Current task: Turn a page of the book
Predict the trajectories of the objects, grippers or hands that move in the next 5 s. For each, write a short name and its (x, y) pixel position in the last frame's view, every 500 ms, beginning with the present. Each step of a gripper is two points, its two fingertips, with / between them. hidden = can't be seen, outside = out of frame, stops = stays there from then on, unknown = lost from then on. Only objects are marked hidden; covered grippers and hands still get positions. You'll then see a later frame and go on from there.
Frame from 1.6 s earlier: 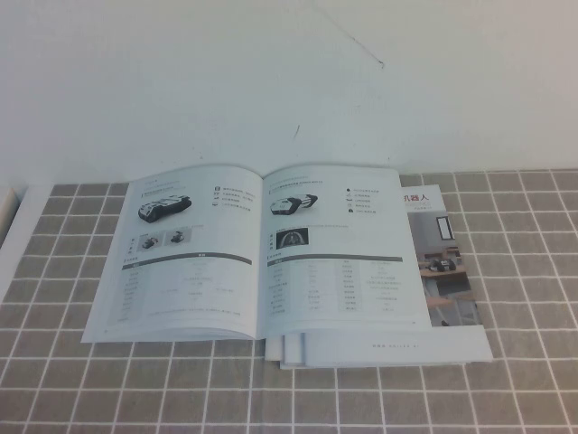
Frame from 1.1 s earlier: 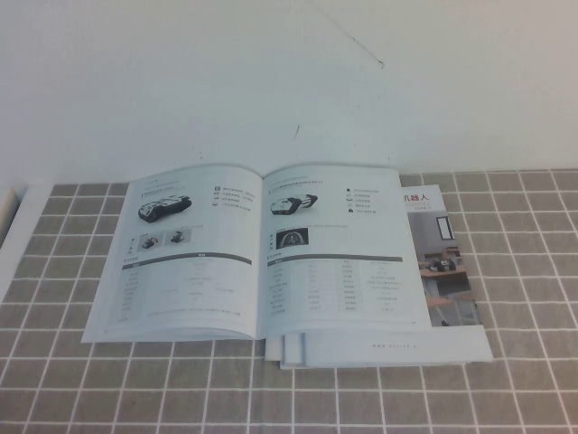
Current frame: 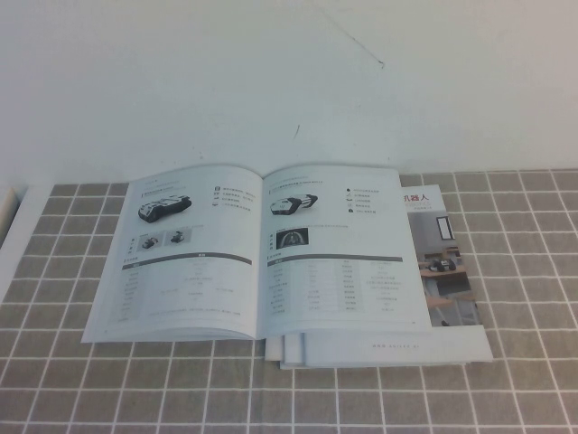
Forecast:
printed book page: (340, 249) (340, 249) (340, 249) (340, 249) (340, 249) (340, 249) (340, 249) (340, 249) (340, 249) (338, 247) (328, 239)
robot's left gripper: outside outside outside outside outside (125, 201)/(125, 201) (155, 268)/(155, 268) (155, 288)/(155, 288) stops
robot's right gripper: outside outside outside outside (524, 306)/(524, 306) (474, 269)/(474, 269) (425, 230)/(425, 230) (391, 231)/(395, 229) (388, 253)/(409, 248) (389, 258)/(410, 254) (372, 245)/(392, 247)

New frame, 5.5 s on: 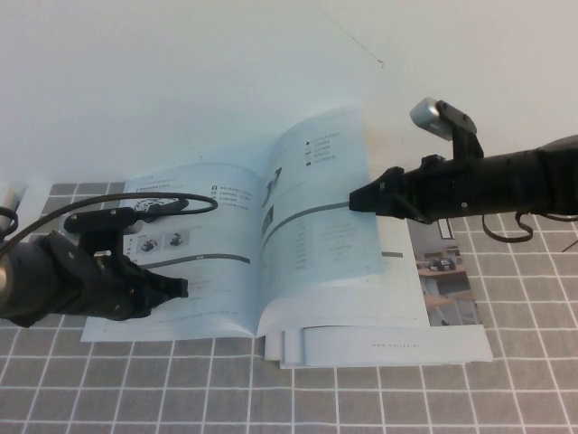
printed book page: (317, 211) (301, 202) (296, 200) (289, 198) (281, 195) (278, 194) (248, 196) (203, 211) (188, 238) (180, 254) (180, 254)
robot's left gripper: (158, 290)/(158, 290) (159, 288)/(159, 288) (162, 242)/(162, 242) (315, 202)/(315, 202) (374, 246)/(374, 246) (331, 216)/(331, 216) (252, 196)/(252, 196) (186, 233)/(186, 233) (209, 296)/(209, 296) (128, 172)/(128, 172) outside
robot's right gripper: (351, 201)/(369, 206) (315, 169)/(328, 177) (309, 167)/(321, 174) (284, 150)/(296, 155) (283, 150)/(295, 154) (283, 152)/(295, 156) (310, 140)/(323, 142) (317, 260)/(323, 255) (322, 297)/(323, 296) (333, 186)/(334, 186) (491, 90)/(493, 88)

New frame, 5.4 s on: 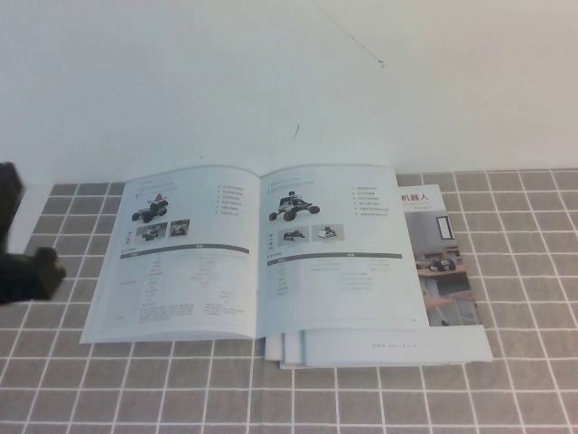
robot's left gripper: (15, 166)/(15, 166) (212, 310)/(212, 310) (216, 327)/(216, 327) (187, 325)/(187, 325) (9, 363)/(9, 363) outside outside outside (4, 426)/(4, 426) outside outside

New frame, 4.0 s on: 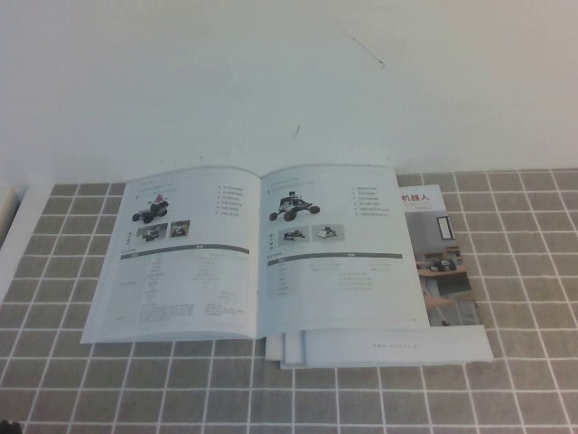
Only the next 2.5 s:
robot's left gripper: (4, 426)/(4, 426) outside stops

